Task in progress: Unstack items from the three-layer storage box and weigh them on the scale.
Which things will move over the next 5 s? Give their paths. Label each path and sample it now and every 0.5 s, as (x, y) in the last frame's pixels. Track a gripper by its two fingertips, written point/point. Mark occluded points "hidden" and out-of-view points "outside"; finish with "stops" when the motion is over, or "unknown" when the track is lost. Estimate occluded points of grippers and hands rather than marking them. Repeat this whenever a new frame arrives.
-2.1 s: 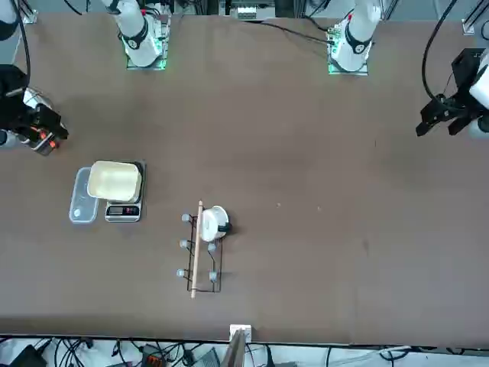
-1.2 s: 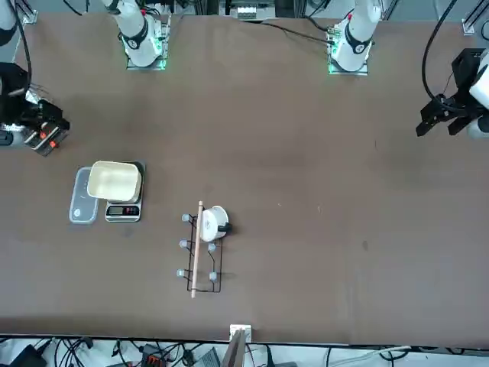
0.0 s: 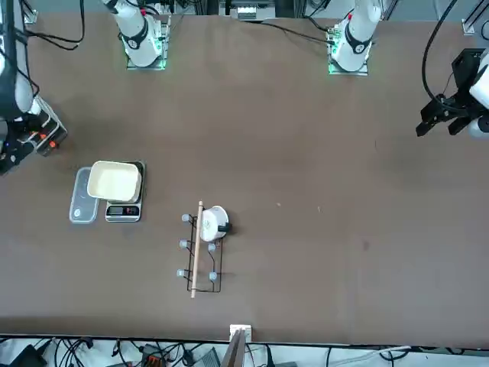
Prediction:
translucent drawer with orange handle: (33, 123) (33, 123) (33, 123) (33, 123) (33, 123) (33, 123) (33, 123) (33, 123) (33, 124) (36, 132) (41, 142)
left gripper: (37, 130)/(40, 121) (37, 134)/(43, 124) (37, 137)/(46, 129) (39, 137)/(46, 131) (40, 137)/(45, 132) (40, 136)/(44, 133) (40, 136)/(44, 133) (40, 136)/(44, 133) (41, 137)/(45, 134) (45, 144)/(49, 140) (50, 153)/(54, 150)

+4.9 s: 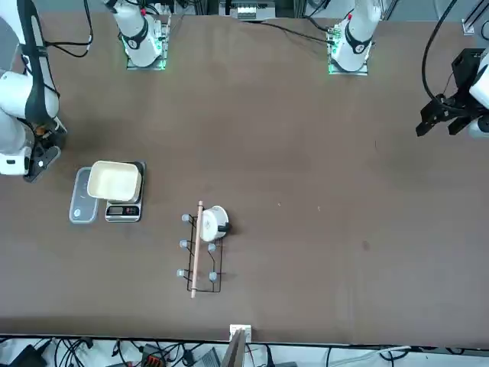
brown fried chicken piece: (41, 137) (42, 141) (42, 141) (42, 141) (42, 141) (42, 141) hidden hidden hidden (35, 140) (57, 156)
left gripper: (50, 152)/(53, 149) (50, 153)/(55, 150) (46, 145)/(53, 138) (34, 134)/(40, 124) (36, 137)/(43, 128) (38, 142)/(47, 134) (39, 144)/(49, 138) (42, 144)/(48, 140) (39, 142)/(46, 138) (36, 141)/(42, 136) (64, 160)/(70, 155)

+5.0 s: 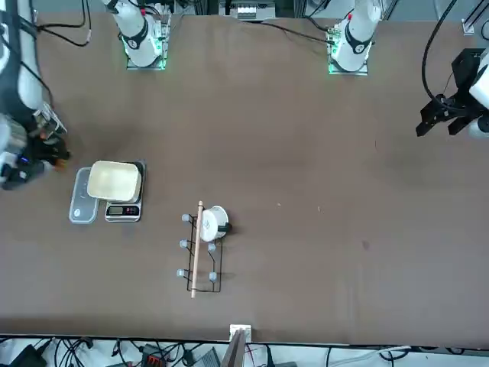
brown fried chicken piece: (57, 156) (98, 171) (108, 177) (116, 183) stops
translucent drawer with orange handle: (41, 144) hidden hidden hidden hidden hidden (41, 143) (39, 137) (36, 131) (33, 125) (33, 123)
left gripper: (64, 160)/(70, 155) (102, 177)/(105, 172) (114, 182)/(117, 177) (112, 180)/(117, 169) (83, 161)/(83, 148) (63, 155)/(67, 147) (57, 153)/(63, 144) (52, 148)/(60, 139) (46, 142)/(54, 133) (42, 138)/(50, 129) (41, 136)/(49, 127)

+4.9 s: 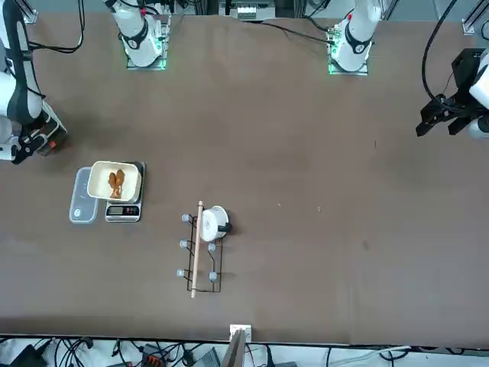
translucent drawer with orange handle: (44, 133) (44, 133) (44, 133) (44, 133) (44, 133) (44, 133) (44, 133) (44, 133) (44, 133) (46, 136) (49, 141)
left gripper: (40, 137)/(49, 128) (43, 135)/(50, 125) (50, 143)/(58, 134) (51, 146)/(60, 138) (50, 146)/(58, 140) (51, 145)/(56, 141) (51, 145)/(56, 141) (51, 145)/(56, 141) (52, 146)/(56, 142) (54, 149)/(59, 145) (58, 154)/(62, 150)

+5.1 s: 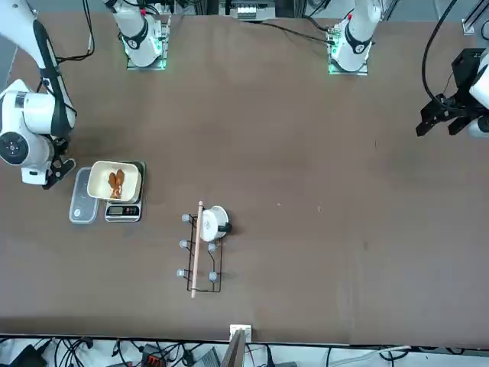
left gripper: (59, 155)/(63, 151) (59, 156)/(64, 152) (60, 157)/(64, 153) (60, 157)/(65, 153) (62, 159)/(68, 153) (64, 161)/(72, 154) (60, 151)/(67, 143) (53, 144)/(60, 134) (48, 145)/(59, 136) (50, 146)/(60, 138) (51, 146)/(60, 140)

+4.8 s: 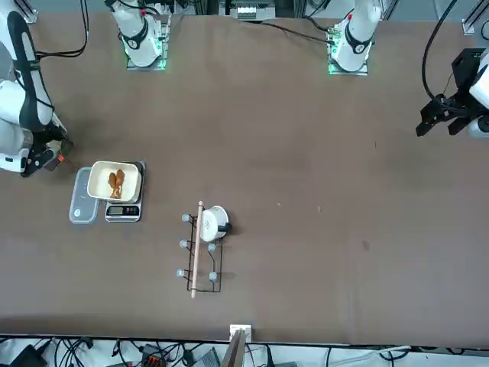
pale beige food piece: (53, 144) (52, 144) (50, 144) (48, 144) (75, 161) (97, 174) (103, 181) (100, 185) stops
translucent drawer with orange handle: (53, 147) (53, 147) (53, 147) (53, 147) (53, 147) (53, 147) hidden hidden (53, 147) (51, 144) (47, 138)
left gripper: (52, 147)/(60, 140) (51, 146)/(59, 139) (49, 145)/(57, 139) (48, 144)/(56, 138) (76, 161)/(82, 155) (98, 174)/(104, 168) (104, 176)/(110, 170) (90, 166)/(95, 159) (75, 159)/(79, 150) (68, 156)/(74, 148) (60, 151)/(67, 144)

